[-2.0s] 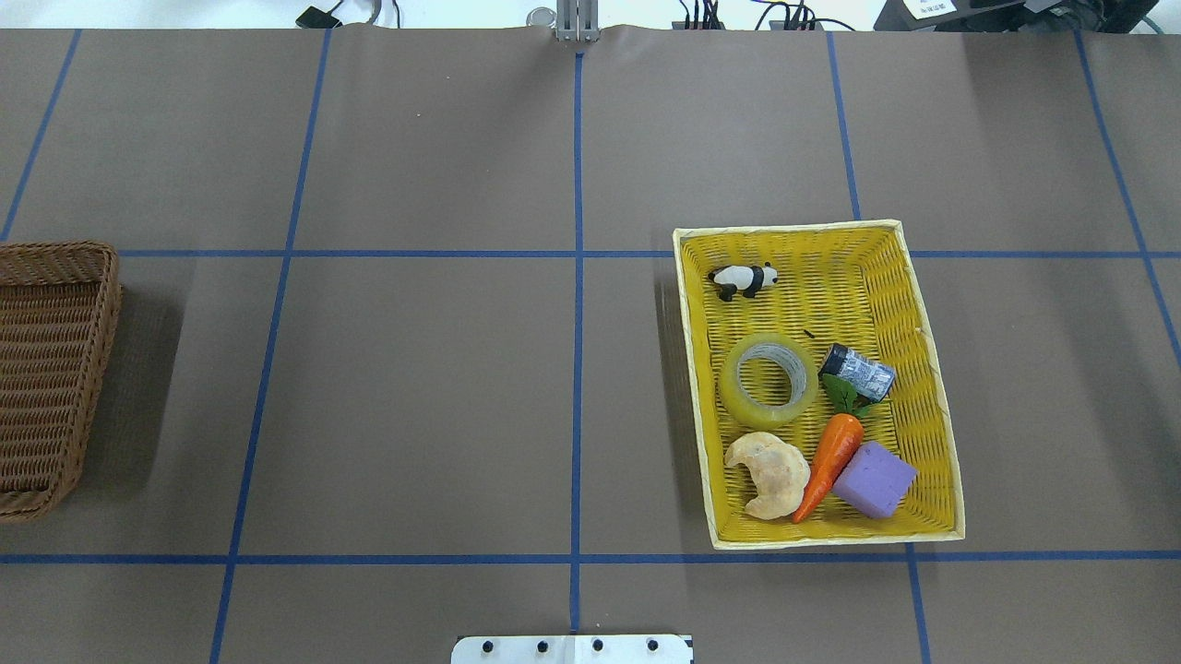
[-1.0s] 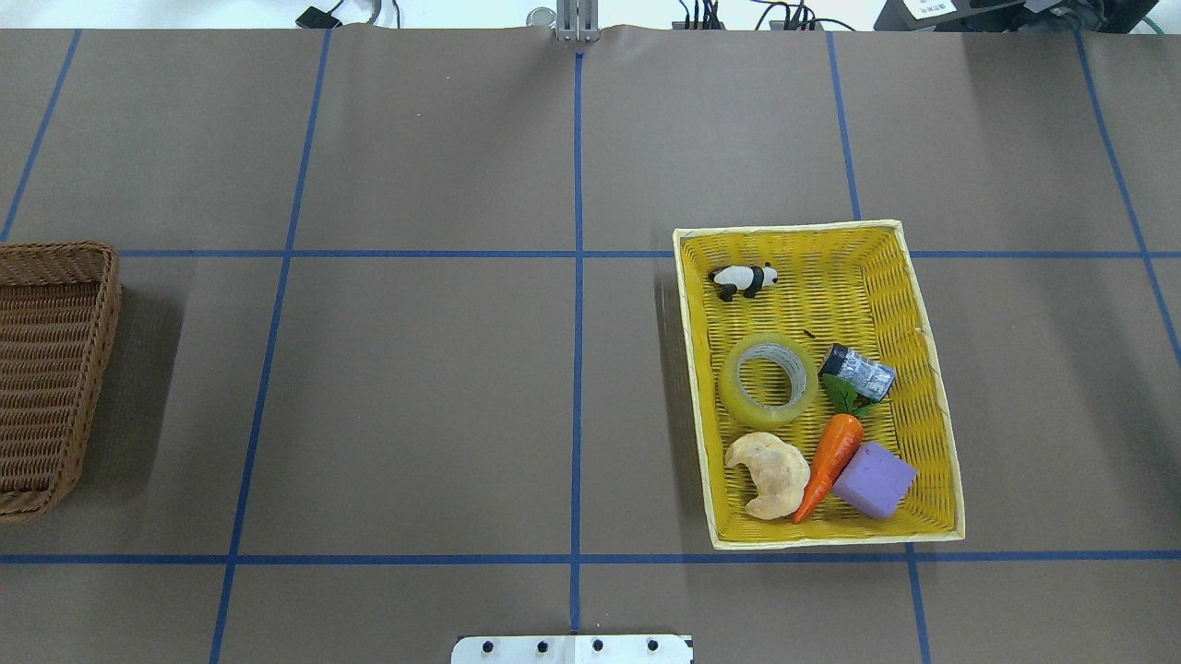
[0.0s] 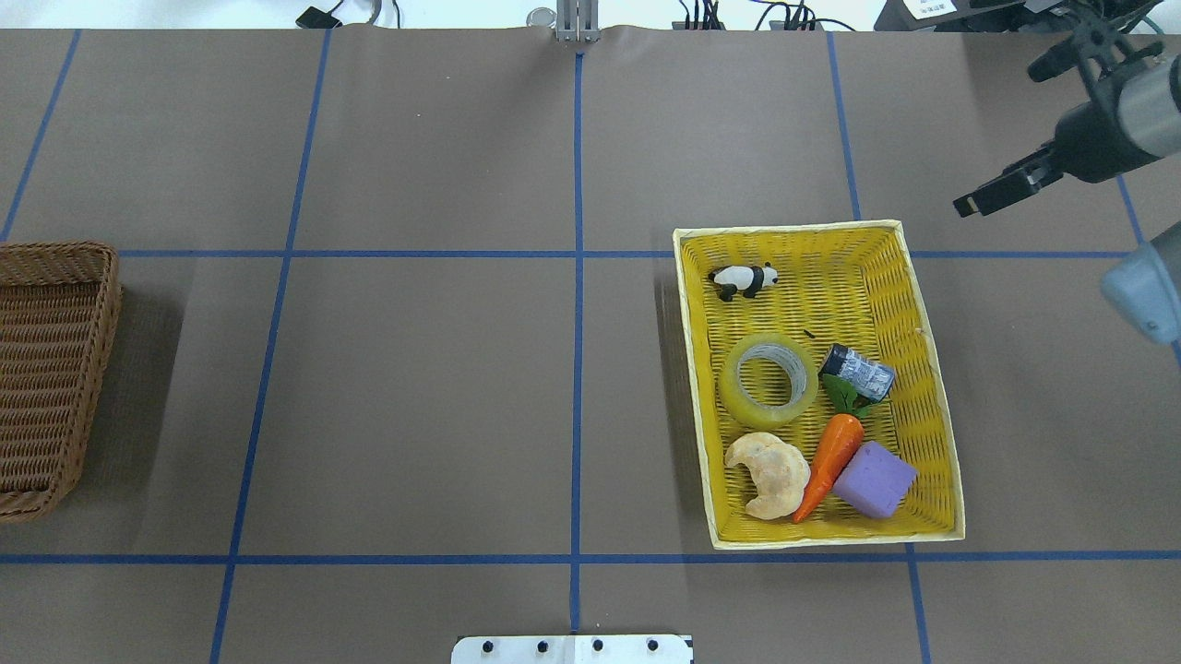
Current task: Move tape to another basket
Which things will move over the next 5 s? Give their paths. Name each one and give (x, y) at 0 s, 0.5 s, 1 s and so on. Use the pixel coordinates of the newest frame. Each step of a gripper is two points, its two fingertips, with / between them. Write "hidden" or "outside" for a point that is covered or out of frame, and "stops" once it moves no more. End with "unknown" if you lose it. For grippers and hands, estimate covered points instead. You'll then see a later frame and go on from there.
yellow tape roll: (768, 380) (768, 380) (768, 380) (770, 352) (774, 314) (768, 271) (720, 214) (617, 233) (521, 252) (475, 267) (440, 265)
robot's left gripper: outside outside outside outside outside outside outside outside (33, 98)/(70, 109) (220, 161)/(244, 168) (291, 210)/(311, 220)
robot's right gripper: (958, 211)/(1006, 179) (815, 295)/(869, 264) (778, 357)/(826, 325) (778, 379)/(810, 356) (788, 342)/(800, 334) (799, 251)/(812, 244) (746, 202)/(760, 198) (642, 213)/(659, 210) (554, 247)/(571, 244) (503, 263)/(521, 260) (473, 258)/(492, 255)

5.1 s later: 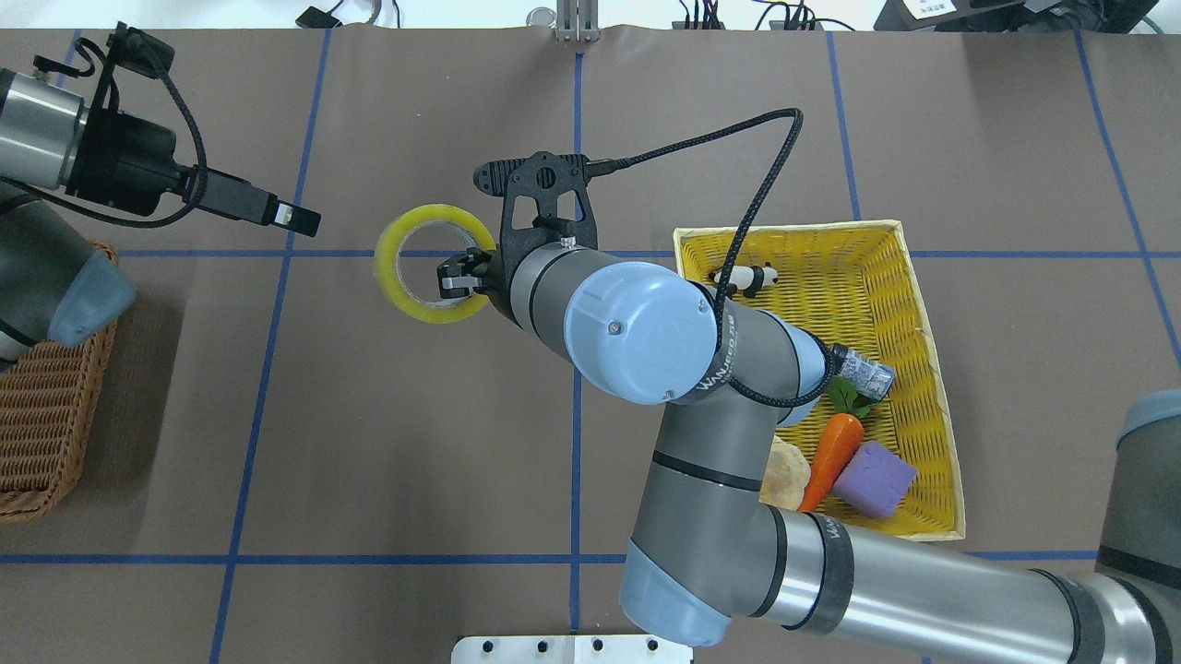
yellow tape roll: (436, 264) (430, 256) (430, 253) (422, 253) (420, 256) (418, 258) (414, 255) (378, 257) (282, 253) (111, 251) (23, 272)
robot's left gripper: (295, 214)/(315, 224) (322, 224)/(343, 230) (364, 241)/(387, 247) (371, 246)/(394, 252) (378, 249)/(397, 253) (383, 251)/(398, 253) (379, 249)/(394, 249) (354, 256)/(366, 255) (250, 255)/(258, 250) (83, 257)/(89, 247) outside
robot's right gripper: (471, 257)/(490, 254) (467, 252)/(486, 250) (464, 249)/(484, 247) (457, 248)/(476, 246) (452, 250)/(473, 248) (425, 251)/(502, 246) (443, 255)/(530, 249) (556, 205)/(635, 205) (739, 142)/(815, 137) (930, 123)/(1002, 97) (1154, 142)/outside

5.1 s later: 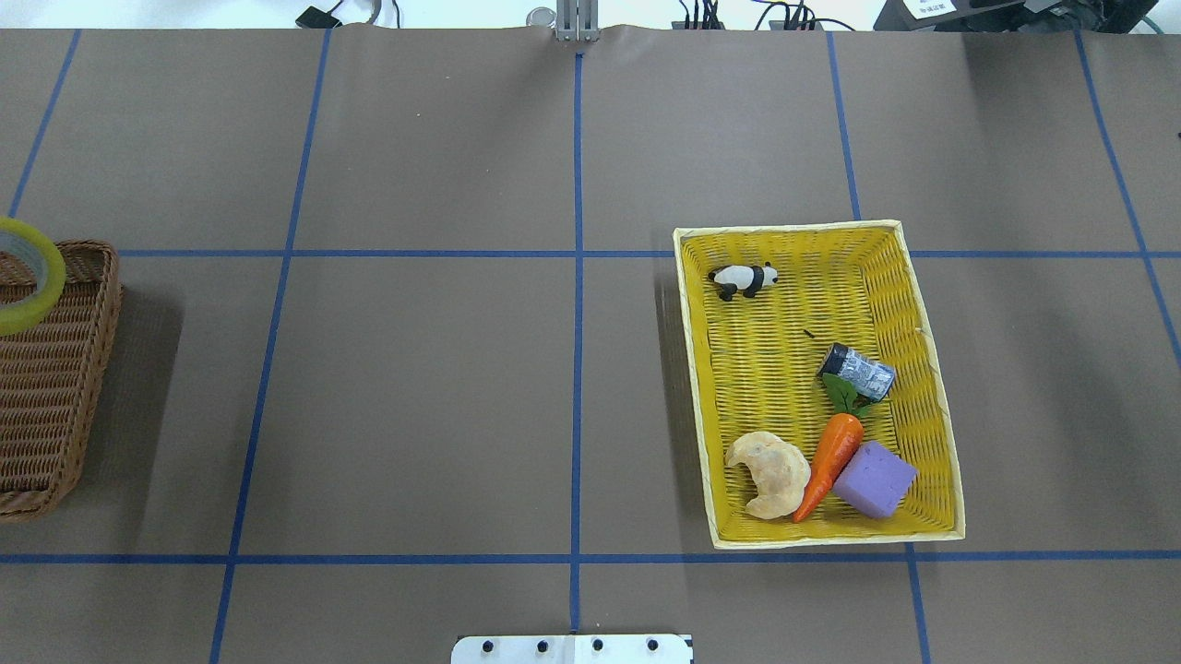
yellow tape roll: (11, 275) (3, 321) (0, 341) (5, 369) (27, 386) (41, 389) stops

